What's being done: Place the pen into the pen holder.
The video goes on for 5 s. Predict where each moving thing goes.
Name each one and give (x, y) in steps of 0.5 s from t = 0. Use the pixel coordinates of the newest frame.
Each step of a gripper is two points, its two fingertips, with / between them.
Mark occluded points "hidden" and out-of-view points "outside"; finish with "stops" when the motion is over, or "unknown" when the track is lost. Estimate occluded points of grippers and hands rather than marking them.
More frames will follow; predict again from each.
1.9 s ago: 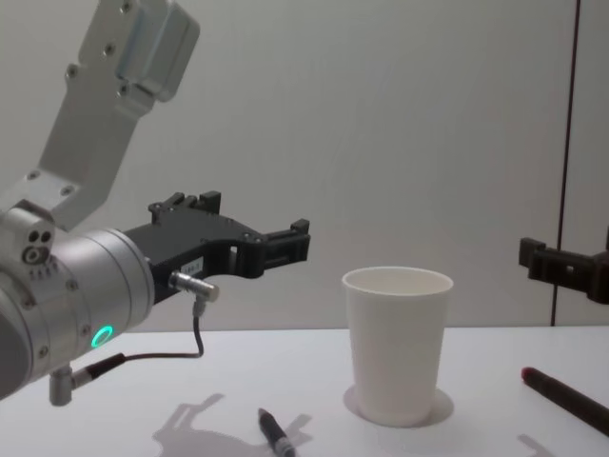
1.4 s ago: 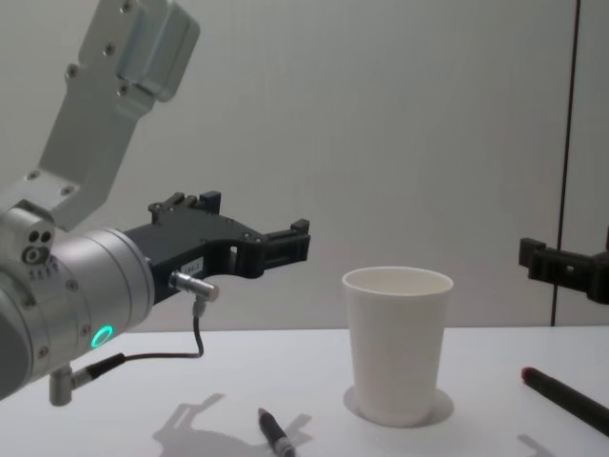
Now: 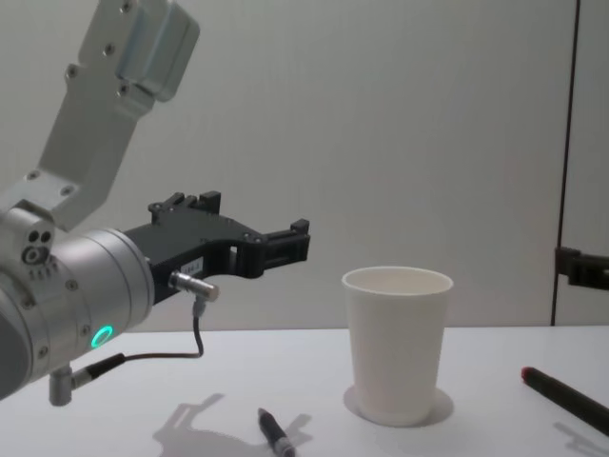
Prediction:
black marker with red ends: (580, 406) (580, 406) (580, 406) (580, 406) (580, 406) (580, 406) (579, 406) (578, 406) (578, 407) (578, 407) (578, 382)
right gripper: (561, 261)/(607, 248) (573, 288)/(607, 275) (571, 332)/(607, 317) (559, 367)/(607, 352) (543, 389)/(607, 373) (539, 398)/(602, 385) (543, 401)/(590, 389) (548, 403)/(578, 394) (552, 403)/(573, 396) (553, 403)/(572, 396) (553, 375)/(573, 368)

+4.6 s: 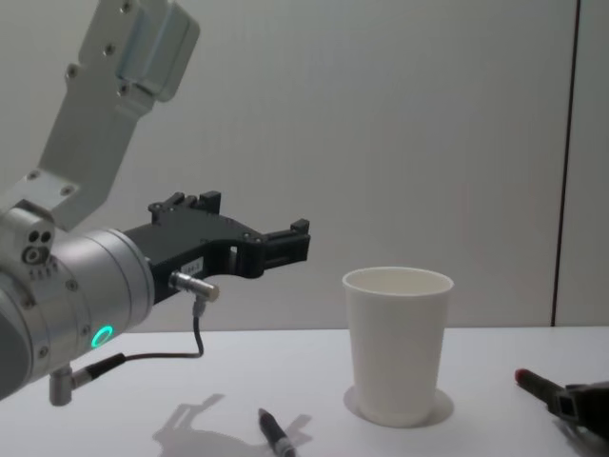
black marker with red ends: (578, 407) (578, 376) (577, 326) (567, 237) (524, 169) (454, 153) (401, 149) (386, 170) (384, 195) (379, 208) (384, 218)
right gripper: (553, 403)/(572, 396) (553, 368)/(574, 362) (553, 312)/(575, 306) (542, 217)/(565, 213) (498, 149)/(522, 143) (427, 132)/(451, 125) (375, 128)/(398, 120) (360, 149)/(383, 142) (359, 174)/(380, 168) (353, 189)/(375, 182) (358, 198)/(379, 192)

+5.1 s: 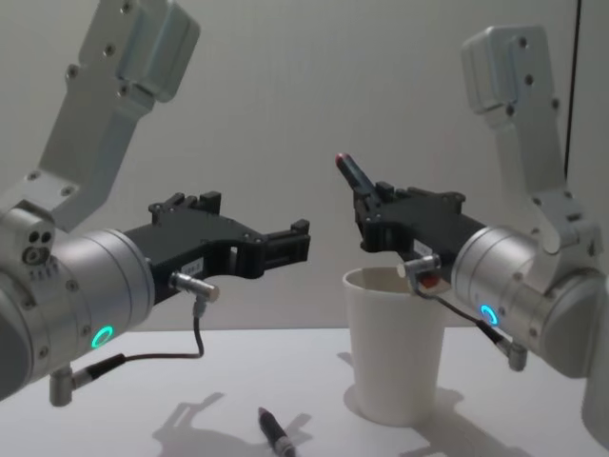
black marker with red ends: (385, 220) (390, 223) (392, 224) (392, 224) (392, 224) (392, 224) (395, 273) (408, 310) (416, 318) stops
right gripper: (360, 200)/(381, 193) (364, 203)/(385, 196) (366, 204)/(387, 197) (366, 204)/(387, 197) (366, 204)/(387, 197) (366, 204)/(387, 197) (350, 206)/(400, 193) (340, 206)/(414, 189) (378, 182)/(457, 168) (471, 155)/(549, 149) (545, 145)/(603, 143)

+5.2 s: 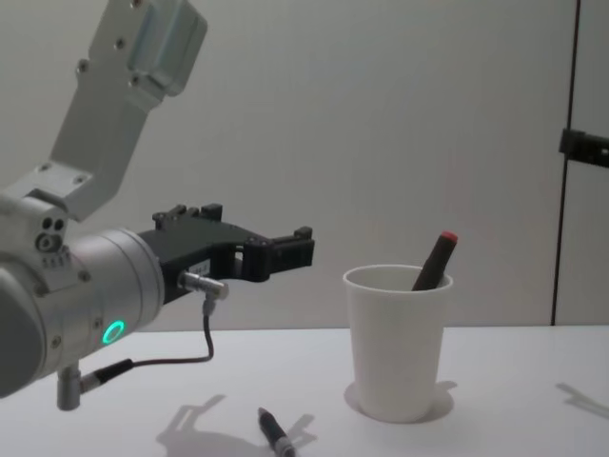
left gripper: (216, 216)/(305, 240) (222, 268)/(316, 282) (235, 350)/(335, 364) (229, 373)/(329, 391) (226, 382)/(323, 402) (225, 390)/(319, 412) (226, 399)/(318, 424) (230, 410)/(322, 439) (245, 415)/(321, 440) (254, 418)/(313, 438) (259, 420)/(307, 436)
right gripper: (565, 142)/(607, 142) (581, 139)/(607, 140) (585, 138)/(607, 139) stops

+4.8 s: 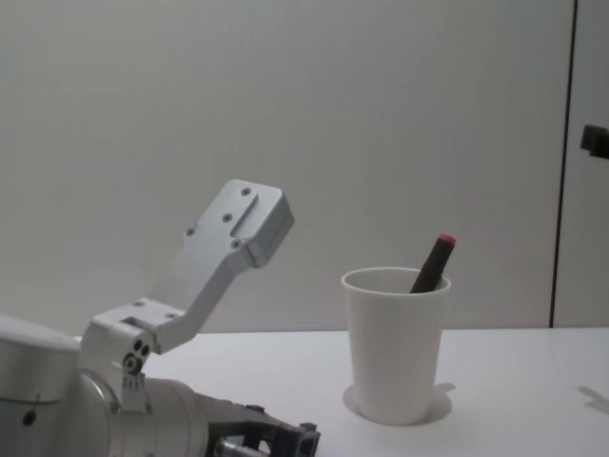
black pen with silver tip: hidden hidden (269, 447) (259, 447) (255, 447) (255, 447) (245, 440) (226, 373) (207, 269) (202, 174) (253, 117)
left gripper: (257, 419)/(309, 437) (262, 421)/(304, 435) (265, 423)/(300, 434) (269, 425)/(290, 431) (270, 425)/(286, 430) (270, 425)/(286, 430) (261, 413)/(278, 419) (242, 339)/(260, 345) (221, 230)/(240, 234) (213, 131)/(233, 134) (262, 69)/(282, 73)

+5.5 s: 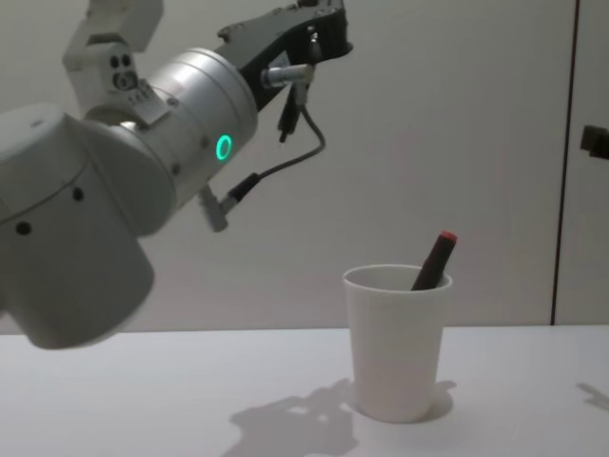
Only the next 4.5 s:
black pen with silver tip: (304, 59) (318, 57) (321, 57) (308, 66) (281, 91) (264, 120) (275, 155) (291, 163) (302, 140) (312, 146)
left gripper: (310, 8)/(331, 12) (323, 5)/(344, 10) (324, 4)/(346, 9) (307, 12)/(328, 17) (278, 38)/(299, 44) (261, 68)/(283, 74) (275, 103)/(296, 109) (294, 110)/(315, 116) (306, 85)/(327, 92) (318, 90)/(339, 96)
right gripper: (587, 138)/(607, 139) (558, 136)/(607, 135) (514, 133)/(581, 128) (449, 122)/(511, 116) (432, 97)/(490, 94) (448, 59)/(497, 74) (466, 22)/(506, 62) (461, 19)/(496, 81) (414, 48)/(448, 123) (377, 49)/(411, 130)

